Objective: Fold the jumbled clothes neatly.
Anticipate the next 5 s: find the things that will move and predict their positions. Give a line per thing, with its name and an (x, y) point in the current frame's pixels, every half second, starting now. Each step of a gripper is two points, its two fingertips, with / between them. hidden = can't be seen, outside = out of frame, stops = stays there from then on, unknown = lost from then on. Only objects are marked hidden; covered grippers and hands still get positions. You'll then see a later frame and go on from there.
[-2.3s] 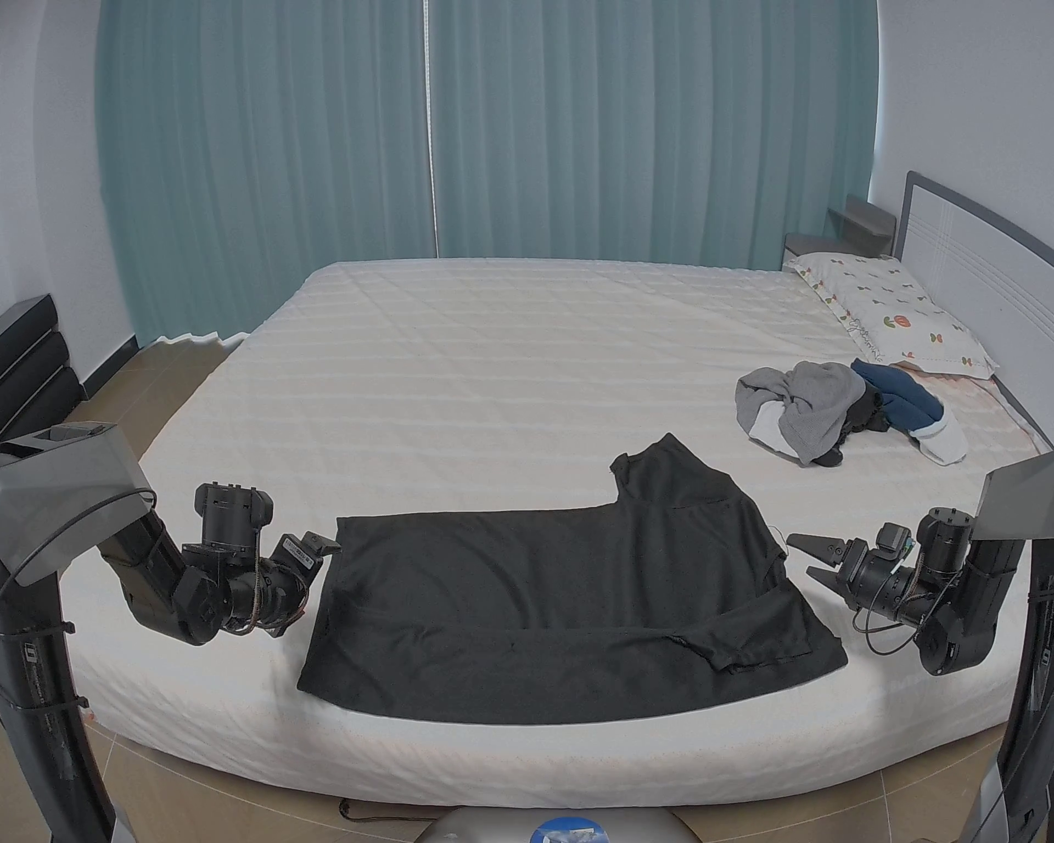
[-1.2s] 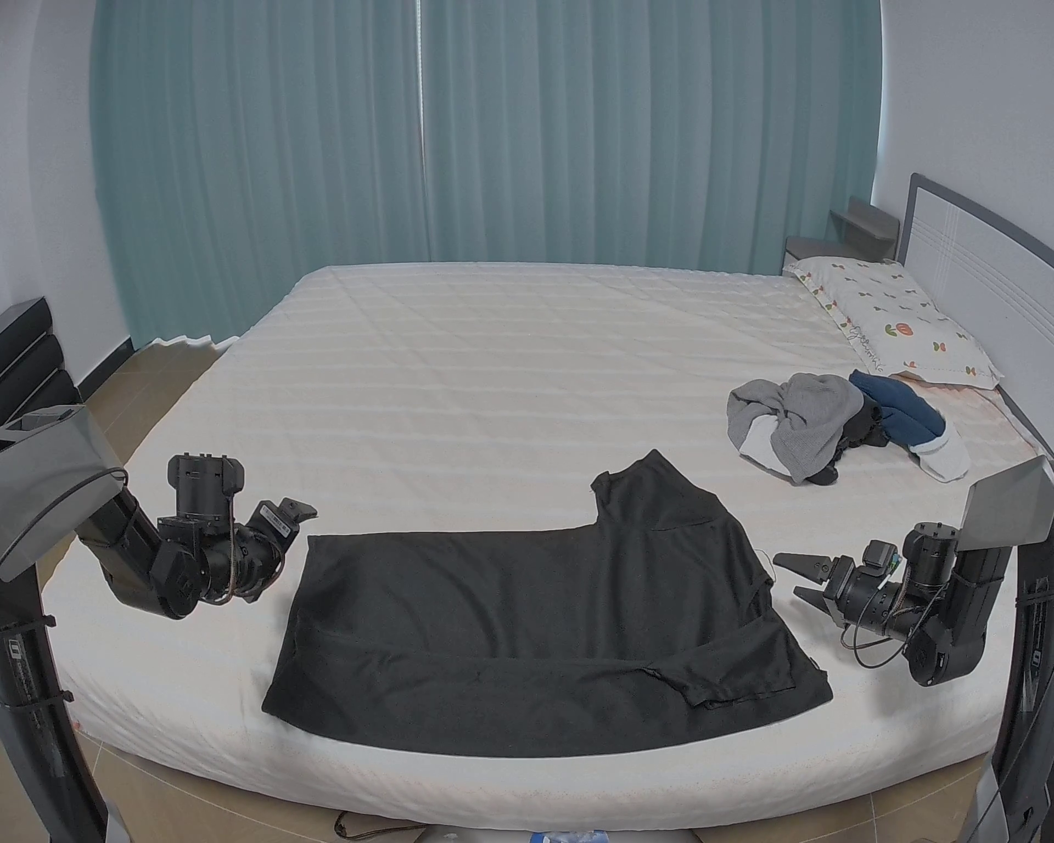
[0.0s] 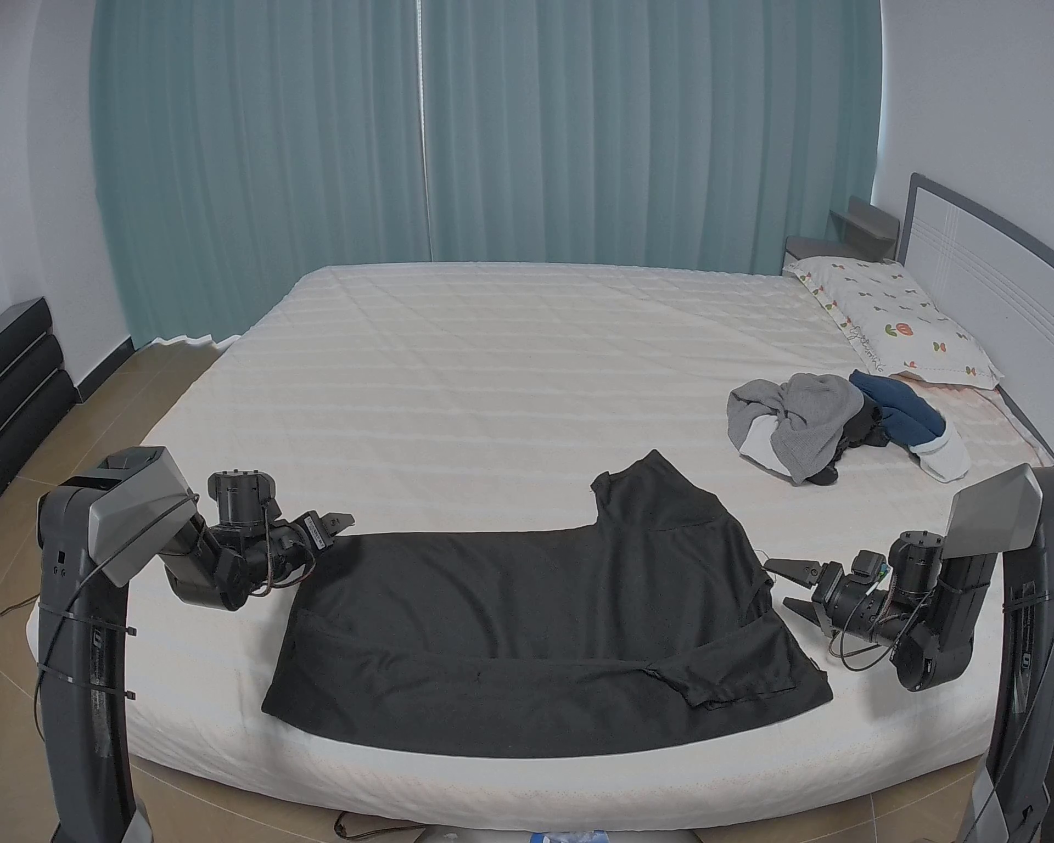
robot's left gripper: (306, 550)/(352, 521) (324, 539)/(335, 531) (319, 533)/(322, 531) (318, 534)/(320, 532) (317, 535)/(320, 532) (318, 534)/(320, 531) (317, 532)/(319, 529) (314, 524)/(316, 522) (308, 515)/(310, 512) (301, 523)/(304, 521) (297, 544)/(301, 542)
robot's right gripper: (770, 557)/(788, 593) (770, 556)/(788, 592) (750, 511)/(775, 549) (705, 454)/(745, 486) (687, 465)/(732, 493) (683, 467)/(727, 495) (711, 486)/(713, 487) (727, 478)/(729, 479) (743, 451)/(745, 453) (754, 460)/(756, 462) (769, 507)/(771, 509)

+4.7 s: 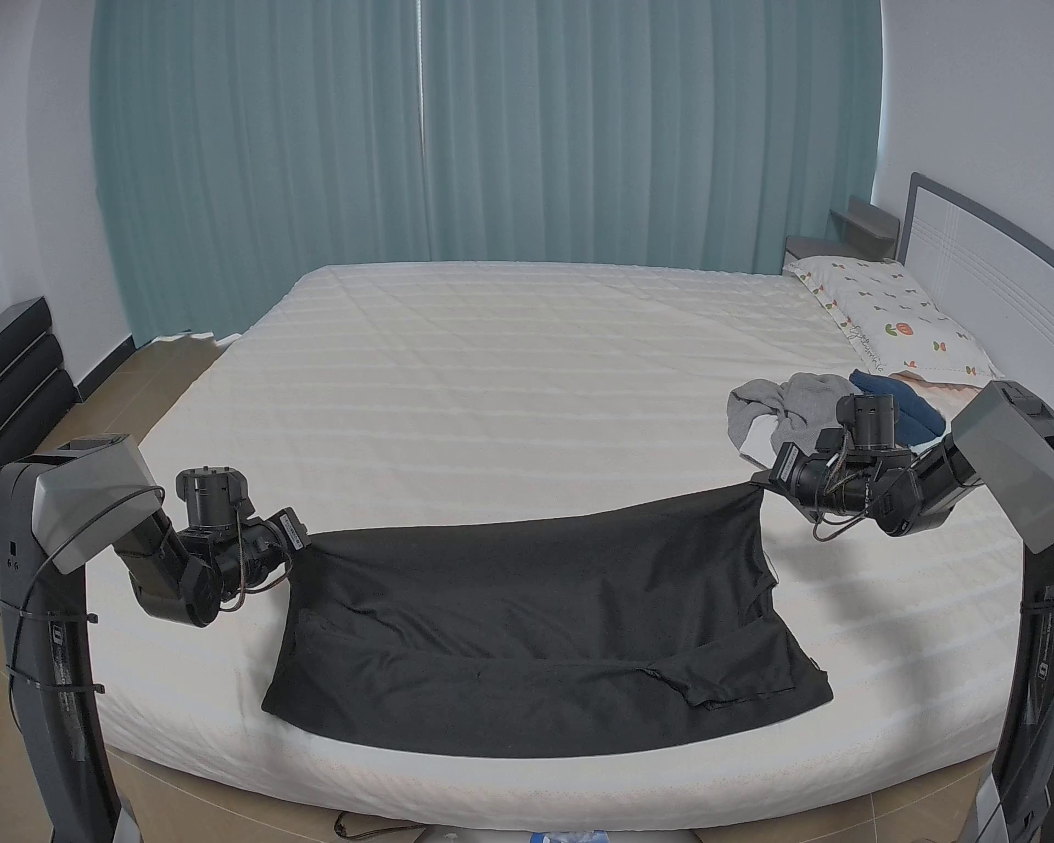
black short-sleeved shirt: (550, 627) (547, 650) (550, 662) stops
robot's left gripper: (299, 532)/(302, 530) (296, 559)/(299, 558) (295, 610)/(299, 611) (277, 619)/(327, 629) (258, 597)/(321, 605) (273, 586)/(327, 565) (281, 607)/(335, 582) (306, 596)/(310, 594) (287, 577)/(290, 576) (282, 578)/(298, 569) (267, 573)/(313, 534)
robot's right gripper: (758, 472)/(760, 474) (775, 537)/(777, 538) (778, 594)/(780, 595) (767, 604)/(787, 608) (762, 569)/(807, 591) (755, 543)/(791, 585) (751, 549)/(785, 593) (752, 552)/(786, 596) (752, 553)/(786, 596) (752, 553)/(786, 597) (758, 531)/(793, 575)

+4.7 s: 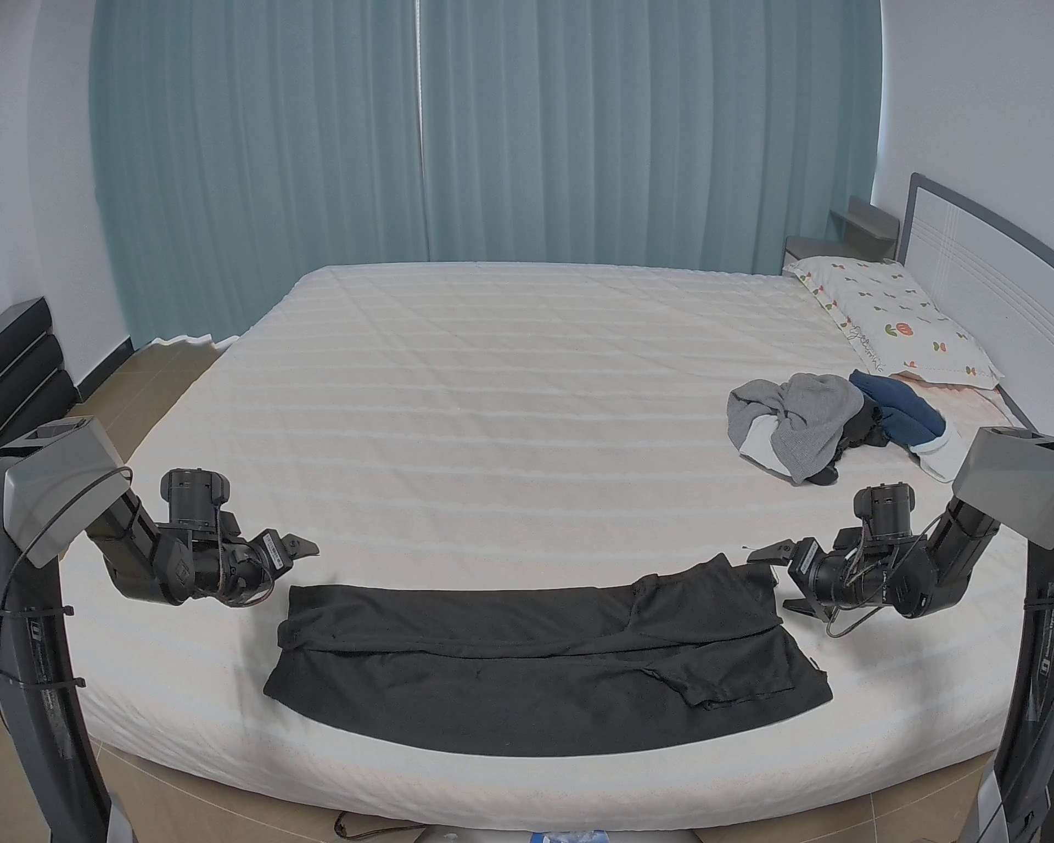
robot's left gripper: (269, 584)/(315, 552) (265, 598)/(313, 560) (276, 646)/(325, 605) (284, 613)/(287, 610) (276, 593)/(278, 590) (274, 556)/(276, 553) stops
robot's right gripper: (752, 552)/(786, 596) (760, 530)/(797, 575) (762, 553)/(798, 601) (766, 561)/(805, 610) (755, 569)/(798, 617) (742, 568)/(789, 613) (730, 582)/(779, 623) (738, 560)/(787, 605) (691, 587)/(742, 634) (689, 601)/(740, 646) (705, 595)/(741, 631)

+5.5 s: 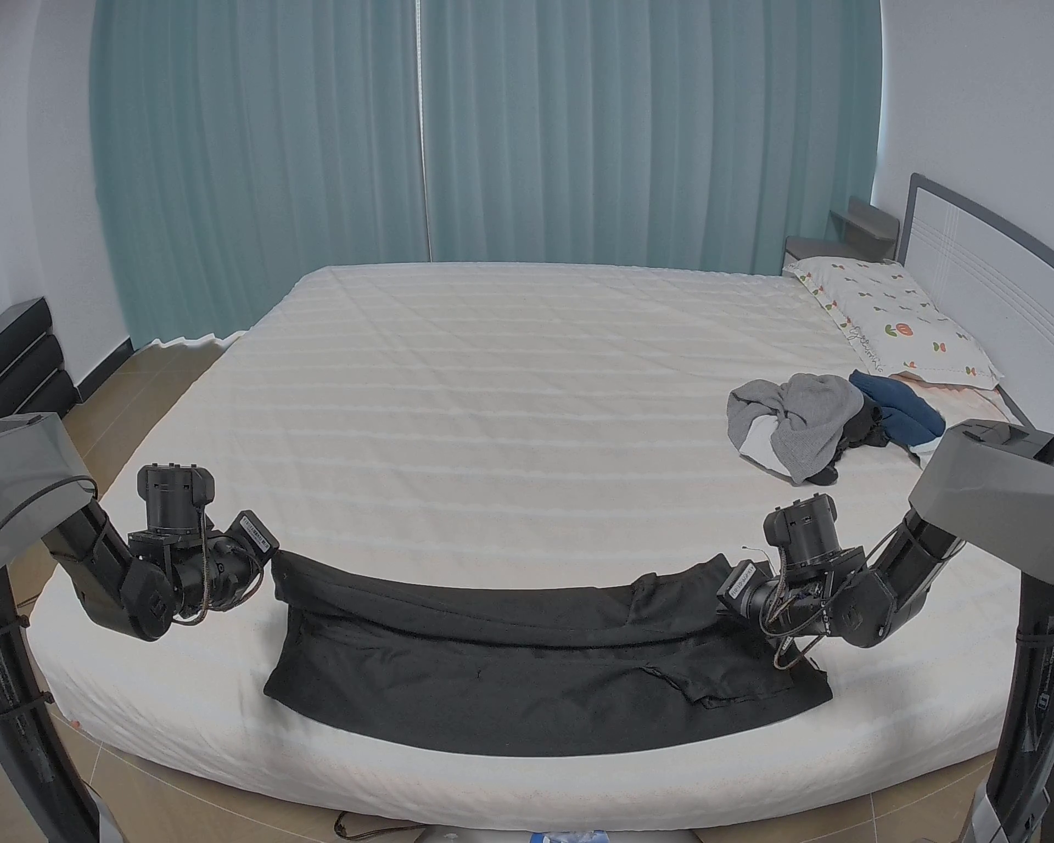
robot's left gripper: (272, 552)/(274, 549) (267, 510)/(269, 507) (265, 552)/(268, 550) (271, 615)/(274, 613) (261, 640)/(297, 618) (244, 601)/(291, 561) (282, 599)/(318, 569) (295, 572)/(297, 569) (294, 567)/(295, 564) (287, 567)/(289, 564) (284, 569)/(286, 566)
robot's right gripper: (723, 601)/(725, 603) (734, 524)/(736, 527) (743, 577)/(745, 579) (737, 623)/(740, 625) (734, 623)/(750, 632) (737, 556)/(787, 598) (738, 540)/(782, 587) (735, 536)/(777, 581) (739, 531)/(779, 576) (765, 546)/(767, 548) (772, 542)/(774, 544)

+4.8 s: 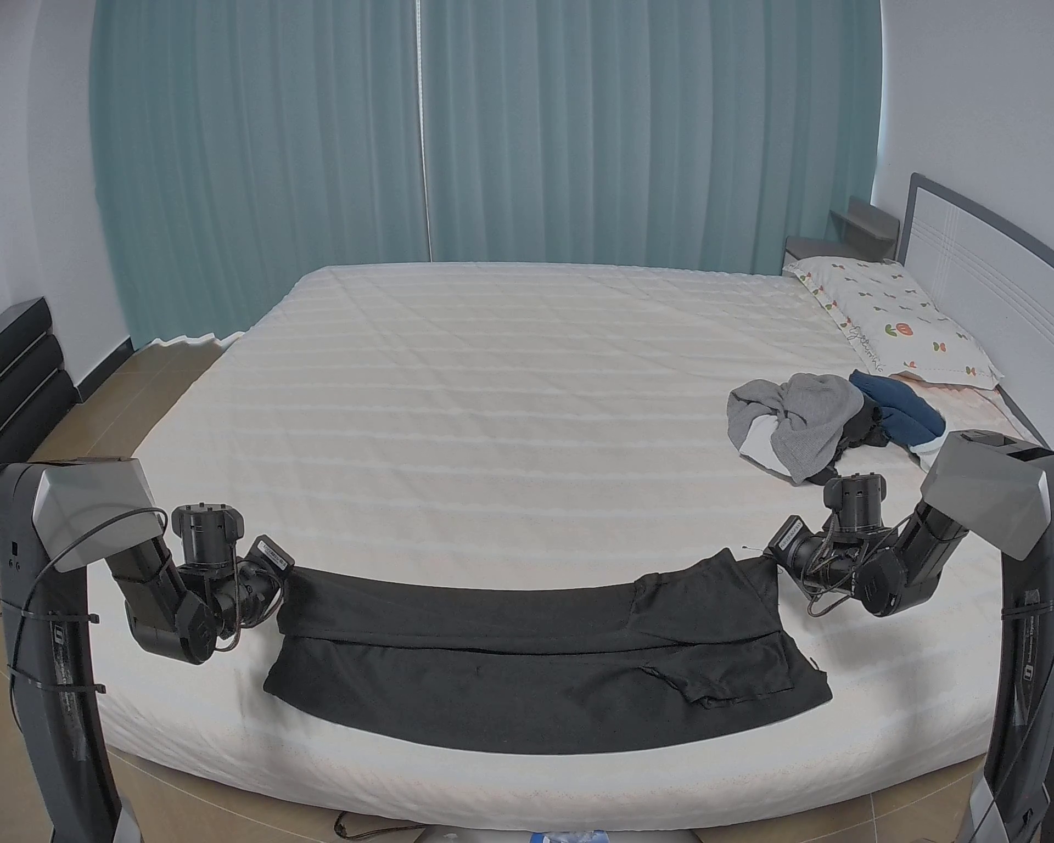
robot's left gripper: (284, 568)/(285, 565) (279, 580)/(292, 559) (264, 608)/(297, 555) (262, 609)/(295, 555) (262, 609)/(294, 555) (257, 620)/(290, 566) (253, 630)/(292, 582) (255, 654)/(303, 618) (249, 676)/(301, 641) (263, 690)/(298, 667) (262, 699)/(266, 697)
robot's right gripper: (771, 544)/(773, 547) (763, 541)/(778, 561) (749, 525)/(786, 567) (723, 558)/(765, 590) (750, 596)/(753, 598) (743, 595)/(778, 613) (779, 568)/(814, 604) (782, 562)/(816, 600) (775, 560)/(810, 598) stops

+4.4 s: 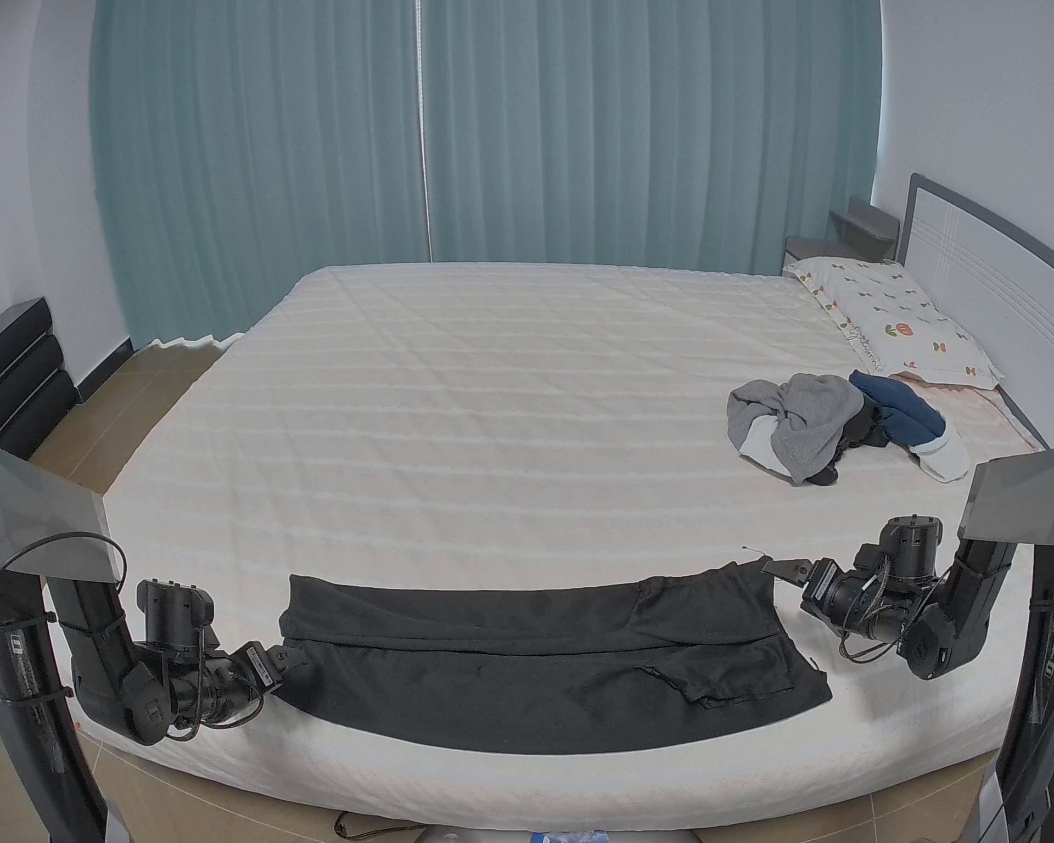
black short-sleeved shirt: (548, 660) (546, 661) (545, 662) (543, 662) (543, 662) (543, 662) (543, 662) (543, 662) (546, 647) (539, 635) (515, 635)
robot's left gripper: (253, 692)/(304, 658) (267, 696)/(270, 693) (262, 702)/(266, 700) (236, 668)/(285, 630) (259, 622)/(316, 603) (274, 634)/(330, 619) (302, 634)/(306, 633) (299, 627)/(304, 626) (302, 617)/(305, 615) (322, 600)/(326, 598) (347, 591)/(351, 589)

